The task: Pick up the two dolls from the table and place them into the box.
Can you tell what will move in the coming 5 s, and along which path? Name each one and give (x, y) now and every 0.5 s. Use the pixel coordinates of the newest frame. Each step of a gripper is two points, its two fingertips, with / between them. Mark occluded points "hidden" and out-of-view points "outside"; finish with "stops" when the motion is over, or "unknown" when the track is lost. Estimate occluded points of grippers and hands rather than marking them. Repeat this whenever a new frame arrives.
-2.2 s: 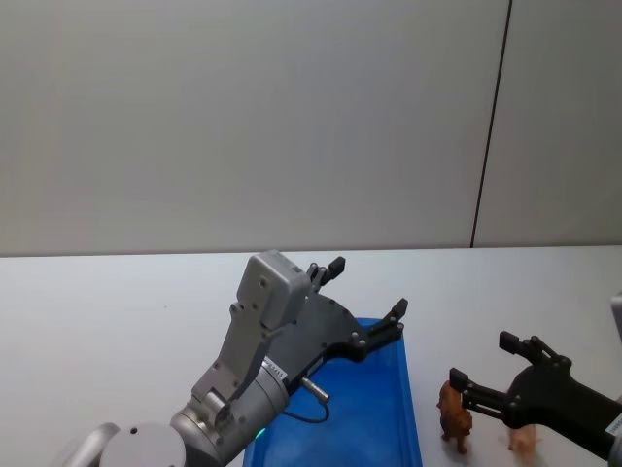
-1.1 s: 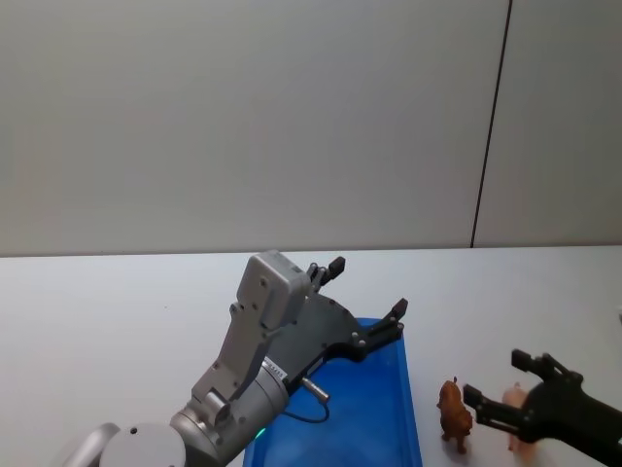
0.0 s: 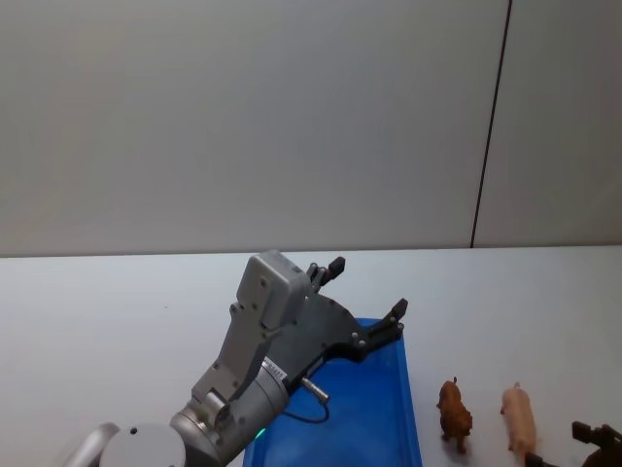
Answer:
pink toy pig: (519, 422) (519, 422) (519, 422) (515, 412) (503, 388) (470, 342) (420, 350) (366, 399) (334, 437) stops
right gripper: (528, 460)/(574, 429) (510, 461)/(557, 434) (499, 452)/(540, 430) (496, 434)/(533, 419) (491, 408)/(526, 398) (458, 364)/(493, 350) (409, 369)/(443, 350) (368, 396)/(400, 368) (372, 403)/(406, 362) (412, 397)/(451, 354) (429, 421)/(468, 383)

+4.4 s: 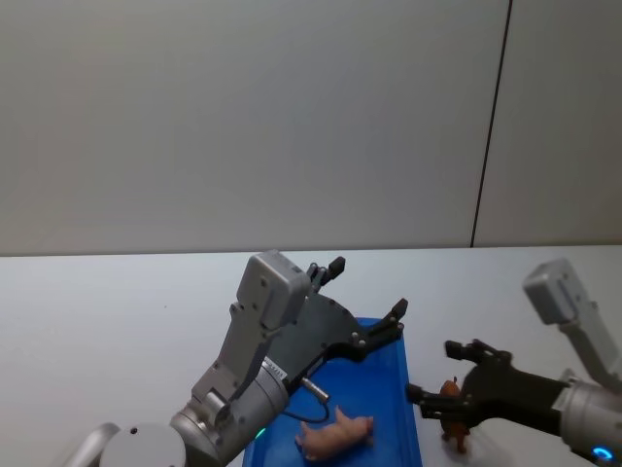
pink toy pig: (334, 437) (334, 437) (334, 437) (334, 437) (334, 437) (334, 437) (328, 438) (317, 440) (305, 441) stops
brown toy lion: (454, 414) (454, 414) (454, 414) (455, 408) (447, 382) (415, 356) (394, 362) (389, 384) (384, 406) stops
left gripper: (341, 260)/(404, 302) (341, 260)/(404, 302) (341, 260)/(404, 302) (341, 260)/(404, 302) (341, 260)/(404, 302) (341, 260)/(404, 302) (341, 260)/(404, 302) (341, 260)/(404, 302) (341, 260)/(404, 302) (322, 267)/(385, 308) (272, 303)/(336, 340)
right gripper: (408, 392)/(448, 348) (425, 416)/(465, 377) (442, 441)/(481, 406) (448, 428)/(475, 402) (443, 403)/(465, 380) (413, 377)/(432, 351) (403, 373)/(425, 342) (416, 380)/(444, 344) (428, 388)/(463, 345) (446, 390)/(483, 346) (451, 390)/(488, 346)

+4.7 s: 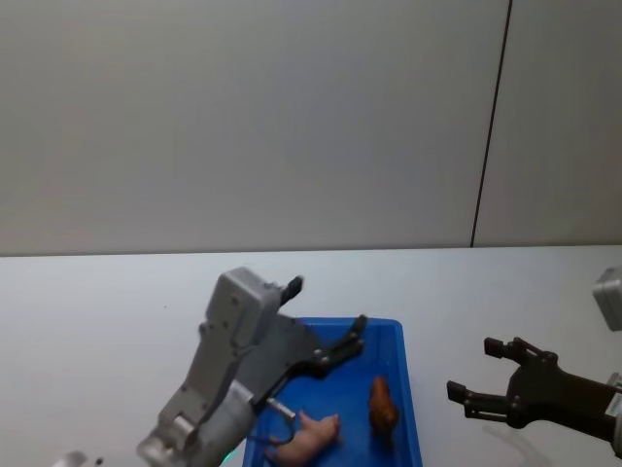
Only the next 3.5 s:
blue doll: hidden hidden hidden (191, 454) (191, 454) (191, 454) (191, 453) (202, 406)
left gripper: (299, 279)/(363, 318) (254, 320)/(318, 354) (208, 360)/(273, 390) (170, 396)/(235, 422) (165, 414)/(229, 438) (169, 429)/(223, 450) (182, 434)/(213, 446) (198, 388)/(221, 397)

